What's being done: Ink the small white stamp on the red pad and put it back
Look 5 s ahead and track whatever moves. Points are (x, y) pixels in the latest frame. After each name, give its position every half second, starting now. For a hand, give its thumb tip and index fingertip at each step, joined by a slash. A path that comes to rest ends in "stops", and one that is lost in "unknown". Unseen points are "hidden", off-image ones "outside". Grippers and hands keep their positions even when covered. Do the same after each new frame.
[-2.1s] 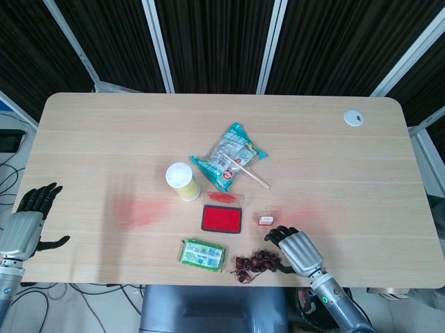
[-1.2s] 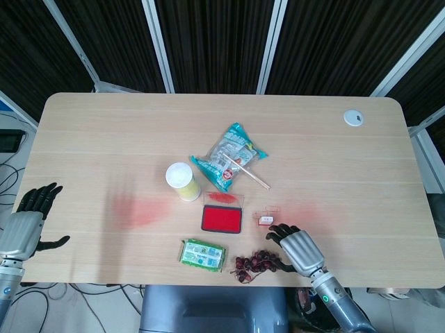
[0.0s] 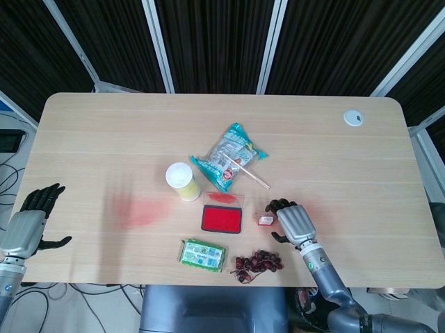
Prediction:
small white stamp: (266, 221) (266, 221) (266, 221) (265, 221) (264, 221) (257, 219) (246, 218) (234, 219) (227, 219) stops
right robot hand: (272, 232)/(266, 210) (269, 229)/(265, 213) (267, 227)/(264, 215) (266, 225)/(264, 216) (264, 225)/(261, 216) (258, 223)/(255, 214) (248, 222)/(244, 213) (235, 222)/(232, 213) (228, 223)/(225, 213) stops

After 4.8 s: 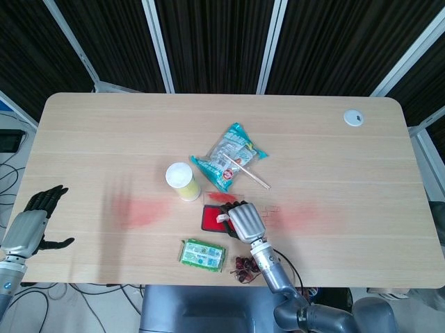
small white stamp: (223, 219) (224, 220) (225, 218) (236, 213) (265, 210) (270, 212) stops
right robot hand: (225, 222)/(222, 212) (226, 223)/(223, 213) (226, 222)/(223, 212) (237, 217)/(234, 208) (265, 215)/(263, 206) (271, 215)/(269, 207) (272, 216)/(270, 207) stops

